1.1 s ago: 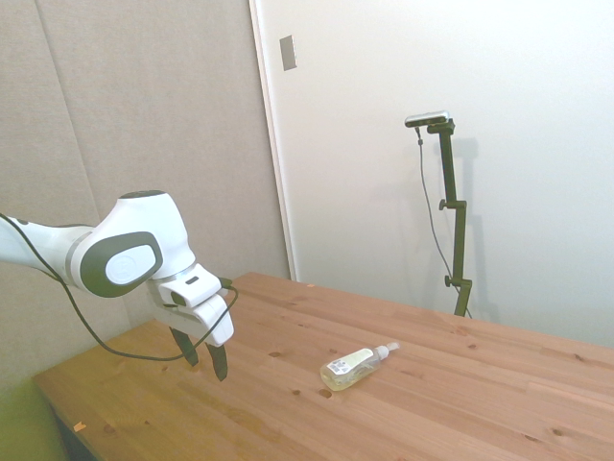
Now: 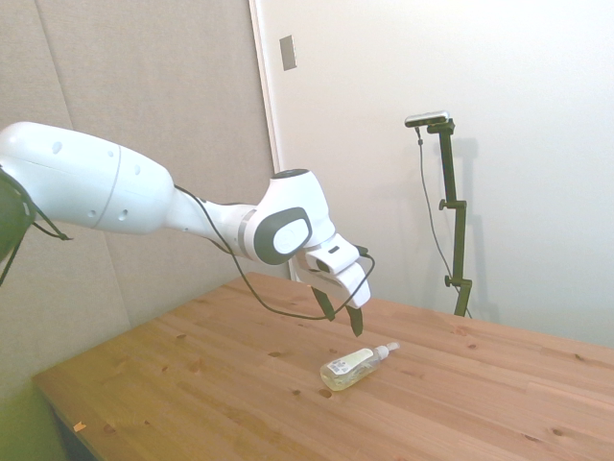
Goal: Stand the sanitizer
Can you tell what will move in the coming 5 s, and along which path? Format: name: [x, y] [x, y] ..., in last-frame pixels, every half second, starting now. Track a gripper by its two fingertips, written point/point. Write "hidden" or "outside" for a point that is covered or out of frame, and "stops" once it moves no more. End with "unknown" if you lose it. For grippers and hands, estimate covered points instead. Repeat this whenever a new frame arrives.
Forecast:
clear sanitizer pump bottle: [355, 367] [355, 367] [355, 367] [355, 367] [355, 367] [356, 365] [350, 341] [345, 316] [347, 318] [349, 327] [348, 326]
gripper: [355, 331]/[331, 317] [390, 341]/[367, 326] [401, 355]/[379, 340] [400, 361]/[378, 345] [397, 359]/[384, 349] [394, 355]/[389, 350] [380, 299]/[378, 297] [353, 273]/[351, 272] [353, 281]/[352, 279] [354, 290]/[353, 288] [354, 290]/[353, 289]

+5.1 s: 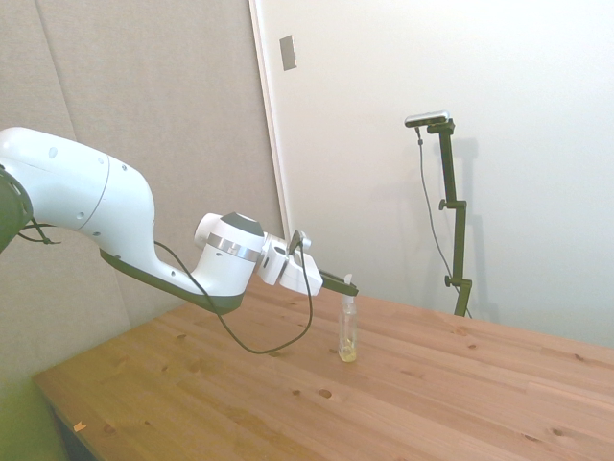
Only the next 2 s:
gripper: [353, 290]/[353, 289] [354, 294]/[350, 288] [349, 307]/[340, 297] [334, 319]/[320, 307] [285, 337]/[265, 327]

